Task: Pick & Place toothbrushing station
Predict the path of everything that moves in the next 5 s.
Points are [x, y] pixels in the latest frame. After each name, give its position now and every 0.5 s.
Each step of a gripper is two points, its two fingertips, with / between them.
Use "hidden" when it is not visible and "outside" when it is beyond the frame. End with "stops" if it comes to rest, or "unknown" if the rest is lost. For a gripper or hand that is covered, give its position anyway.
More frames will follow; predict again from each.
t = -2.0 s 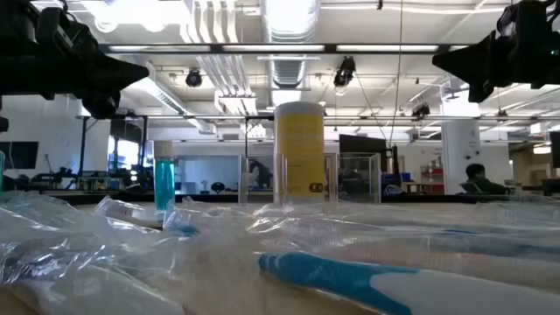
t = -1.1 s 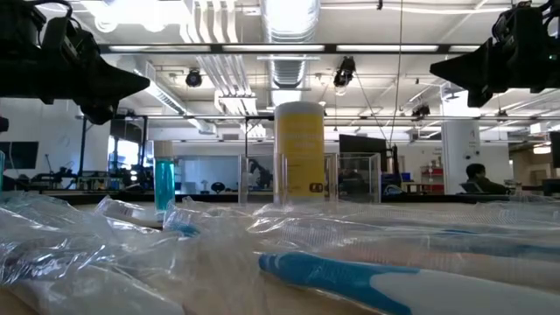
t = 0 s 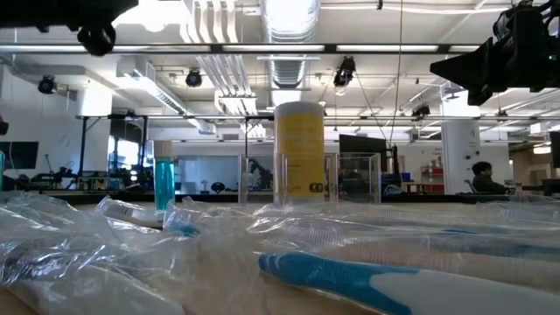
robot's left gripper: [149, 13]/[148, 12] [161, 16]/[161, 16] [169, 52]/[169, 52] [175, 67]/[175, 66] [193, 72]/[181, 70] [190, 84]/[166, 89] [175, 122]/[148, 124] [180, 132]/[152, 135] [181, 136]/[154, 139] [179, 153]/[152, 156] [179, 153]/[152, 156]

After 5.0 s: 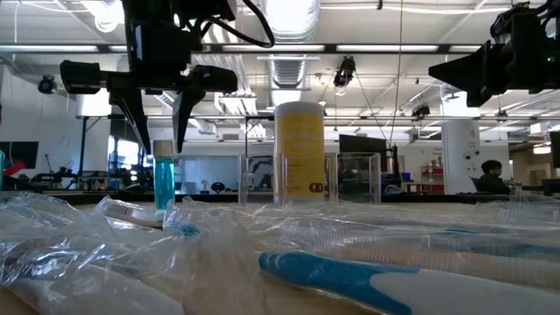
small blue mouthwash bottle: [165, 176] [165, 176] [166, 176] [177, 165] [226, 110] [276, 71] [317, 96] [307, 131] [296, 149] [286, 171] [282, 177]
clear plastic organizer: [310, 180] [310, 180] [310, 180] [310, 180] [310, 180] [310, 180] [310, 180] [308, 180] [302, 180] [295, 181] [291, 181]
robot's left gripper: [179, 153]/[152, 156] [180, 153]/[152, 156] [176, 154]/[158, 155] [176, 153]/[159, 155] [212, 110]/[197, 110] [276, 41]/[268, 39] [314, 84]/[310, 82] [298, 106]/[294, 104] [289, 130]/[285, 129] [285, 152]/[281, 152] [281, 159]/[277, 159]

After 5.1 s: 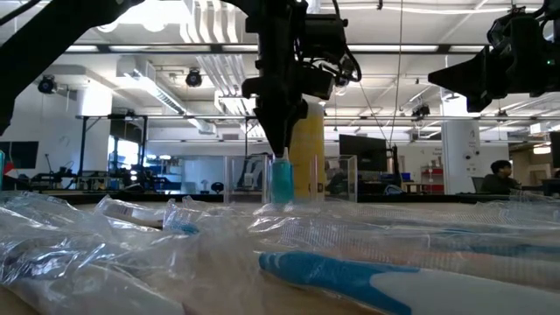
robot's left gripper: [281, 159]/[278, 160] [284, 163]/[279, 164] [283, 156]/[278, 157] [275, 82]/[271, 80] outside [139, 24]/[139, 22] [68, 105]/[68, 104] [9, 95]/[11, 85] outside/[6, 84] outside outside

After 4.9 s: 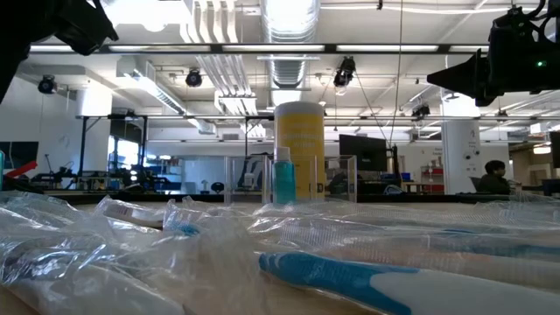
small blue mouthwash bottle: [0, 173] [0, 173] [0, 173] [0, 173] [0, 173] [1, 147] [78, 54] [179, 27] [249, 62] [283, 99] [281, 118]
robot's left gripper: outside outside outside outside outside outside [96, 16]/[92, 3] [174, 17]/[171, 7] [247, 47]/[242, 41] [274, 84]/[269, 83] [274, 103]/[269, 103]

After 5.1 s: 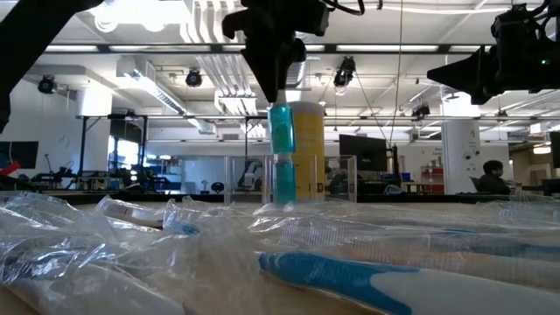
small blue mouthwash bottle: [280, 123] [282, 140] [276, 168] [276, 177] stops
robot's left gripper: [276, 103]/[271, 102] [271, 127]/[266, 127] [270, 146]/[265, 147] [272, 155]/[267, 155] [271, 159]/[266, 159] [273, 154]/[265, 155] [259, 98]/[254, 96] [216, 108]/[216, 107] [195, 155]/[195, 155] [199, 171]/[199, 171] [201, 177]/[202, 177]
robot's right gripper: [426, 75]/[426, 75] [426, 75]/[426, 75] [426, 75]/[426, 75] [426, 75]/[426, 75] [426, 75]/[426, 75] [426, 75]/[426, 75] [426, 74]/[426, 75] [424, 82]/[424, 82] [413, 105]/[413, 105] [396, 103]/[396, 103] [344, 134]/[344, 134]

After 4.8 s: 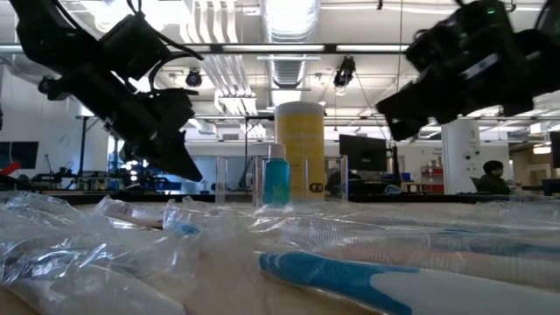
robot's left gripper: [201, 177]/[201, 177] [202, 179]/[202, 179] [211, 175]/[211, 175] [215, 188]/[215, 188] [216, 188]/[216, 188] [211, 187]/[211, 187] [196, 140]/[196, 139] [186, 59]/[186, 58] [188, 56]/[188, 56] stops
robot's right gripper: [373, 110]/[372, 110] [332, 160]/[332, 160] [336, 162]/[336, 162] [333, 157]/[333, 157] [334, 157]/[334, 157] [339, 111]/[339, 111] [375, 27]/[374, 27] outside [409, 8]/[409, 9] [402, 16]/[402, 17] [395, 31]/[395, 32]

